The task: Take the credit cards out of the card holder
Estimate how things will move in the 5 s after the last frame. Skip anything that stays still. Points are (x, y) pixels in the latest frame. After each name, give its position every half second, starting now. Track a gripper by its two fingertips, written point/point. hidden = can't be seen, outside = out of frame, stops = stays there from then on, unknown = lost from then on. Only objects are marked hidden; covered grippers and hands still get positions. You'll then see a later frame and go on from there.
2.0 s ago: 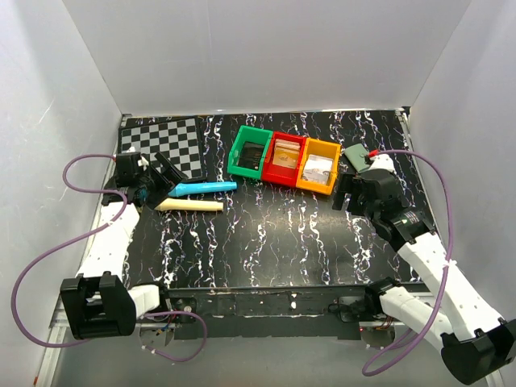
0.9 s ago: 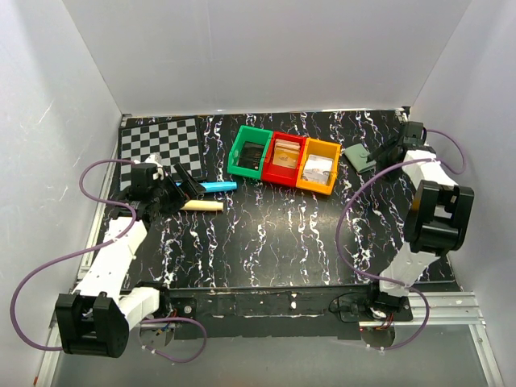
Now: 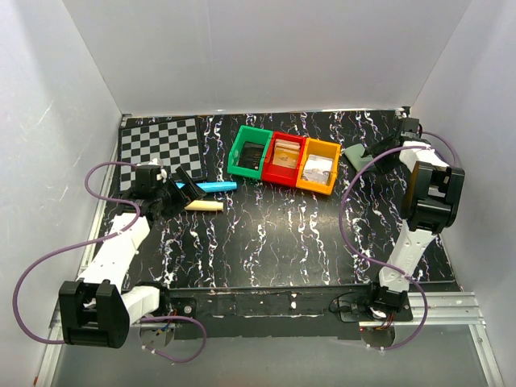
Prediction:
green card holder: (359, 158) (359, 158) (357, 160) (358, 182) (338, 207) (318, 224) (318, 225) (316, 226) (292, 237) (283, 239) (281, 238)
robot's left gripper: (186, 208)/(205, 193) (186, 208)/(205, 194) (186, 209)/(206, 195) (188, 211)/(206, 196) (191, 210)/(209, 196) (195, 214)/(212, 200) (221, 223)/(240, 215) (233, 232)/(252, 225) (237, 235)/(256, 228) (256, 241)/(267, 239) (261, 243)/(270, 242)
robot's right gripper: (364, 156)/(372, 169) (363, 163)/(368, 172) (366, 168)/(366, 168) (368, 189)/(368, 189) (349, 216)/(349, 216) (327, 231)/(333, 236) (330, 216)/(343, 222) (326, 219)/(338, 224) (300, 234)/(310, 238) (298, 236)/(311, 239) (291, 242)/(302, 243)

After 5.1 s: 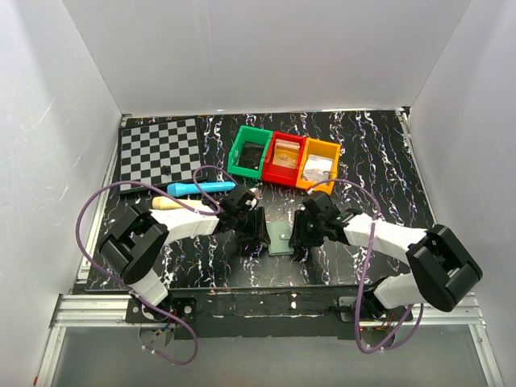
robot's left gripper: (261, 243)/(270, 242) (255, 238)/(270, 236) (259, 236)/(272, 235) (262, 239)/(268, 238) (263, 239)/(268, 238) (264, 239)/(269, 238) (265, 239)/(271, 238) (265, 239)/(271, 238) (266, 239)/(271, 238) (262, 239)/(269, 238) (251, 231)/(266, 228)
robot's right gripper: (290, 243)/(300, 244) (291, 244)/(305, 245) (288, 236)/(300, 238) (284, 234)/(296, 237) (287, 230)/(297, 233) (286, 231)/(290, 232) (285, 230)/(293, 233) (287, 231)/(294, 233) (285, 233)/(288, 234) (287, 231)/(287, 231) (290, 230)/(290, 230)

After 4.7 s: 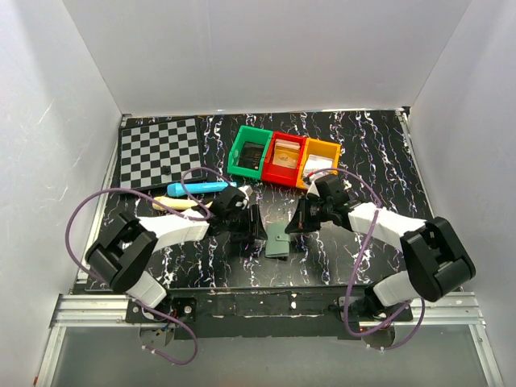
green card holder: (277, 239) (286, 235) (277, 229) (270, 224) (266, 224) (264, 224) (263, 225) (263, 227) (263, 218) (263, 210) (264, 210)
robot's left gripper: (256, 239)/(267, 237) (252, 221)/(268, 219) (259, 220)/(270, 222) (263, 215)/(270, 220) (265, 215)/(270, 220) (264, 215)/(265, 217) (262, 215)/(264, 218) (263, 217)/(263, 217) (263, 206)/(264, 206) (261, 199)/(262, 199) (262, 204)/(263, 203)
robot's right gripper: (287, 230)/(287, 230) (291, 225)/(291, 225) (285, 221)/(285, 221) (276, 214)/(276, 214) (275, 214)/(275, 214) (274, 214)/(274, 214) (274, 214)/(274, 214) (275, 215)/(275, 215) (280, 213)/(293, 208) (279, 209)/(293, 203) (265, 208)/(279, 200)

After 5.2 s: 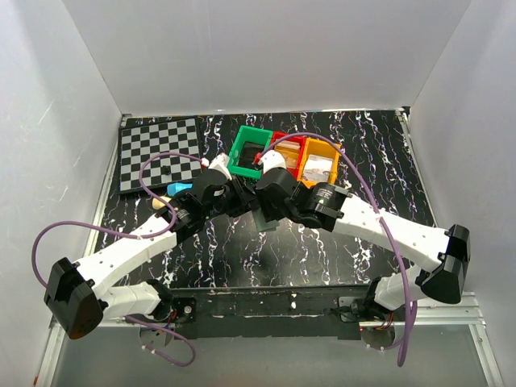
green card holder: (264, 210) (263, 211) (263, 211) (263, 211) (263, 213) (261, 214) (257, 215) (254, 216) (256, 217) (256, 215) (259, 221)
robot's left gripper: (262, 202)/(263, 201) (260, 202)/(262, 202) (261, 202)/(262, 202) (260, 203)/(262, 202) (260, 204)/(261, 203) (259, 204)/(260, 203) (254, 205)/(256, 204) (251, 206)/(252, 206) (256, 206)/(257, 206) (255, 204)/(256, 204) (260, 209)/(260, 209)
robot's right gripper: (264, 208)/(277, 201) (264, 206)/(273, 202) (266, 206)/(270, 204) (268, 206)/(268, 206) (269, 208)/(269, 208) (270, 208)/(270, 208) (278, 211)/(278, 211) (283, 213)/(297, 208) (265, 224)/(271, 220) (274, 217)/(279, 215) (273, 213)/(279, 211)

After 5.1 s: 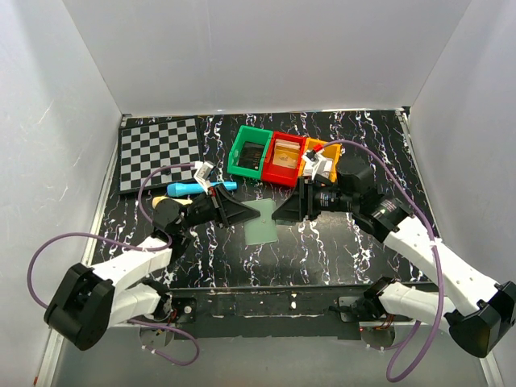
green card holder: (260, 222) (259, 223) (259, 223) (259, 222) (258, 221) (258, 220) (259, 221) (261, 224) (272, 223) stops
robot's left gripper: (260, 210)/(260, 211) (259, 212)/(259, 212) (259, 212)/(259, 213) (259, 212)/(259, 213) (259, 212)/(259, 212) (260, 208)/(259, 209) (262, 210)/(261, 210) (263, 203)/(263, 207) (255, 202)/(262, 199) (263, 209)/(270, 206) (260, 208)/(265, 208)
robot's right gripper: (273, 214)/(279, 212) (274, 214)/(280, 211) (276, 212)/(281, 210) (275, 213)/(280, 211) (274, 213)/(279, 212) (268, 215)/(271, 213) (265, 217)/(267, 216) (268, 219)/(268, 219) (282, 218)/(282, 218) stops

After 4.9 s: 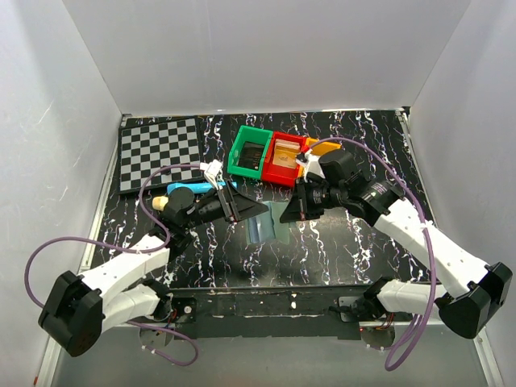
green card holder: (268, 223) (269, 219) (266, 216) (265, 216) (267, 210) (269, 212) (271, 210) (273, 210) (276, 207) stops
robot's left gripper: (262, 208)/(268, 207) (257, 208)/(262, 210) (255, 209)/(260, 212) (256, 211)/(256, 211) (257, 203)/(257, 203) (258, 208)/(259, 208) (260, 204)/(261, 204) (255, 202)/(265, 203) (254, 205)/(260, 207) (254, 203)/(256, 205) (255, 203)/(256, 204)
robot's right gripper: (282, 218)/(282, 218) (280, 213)/(280, 213) (277, 210)/(277, 210) (277, 211)/(277, 211) (279, 209)/(291, 208) (275, 211)/(292, 208) (275, 216)/(285, 214) (280, 214)/(281, 214) stops

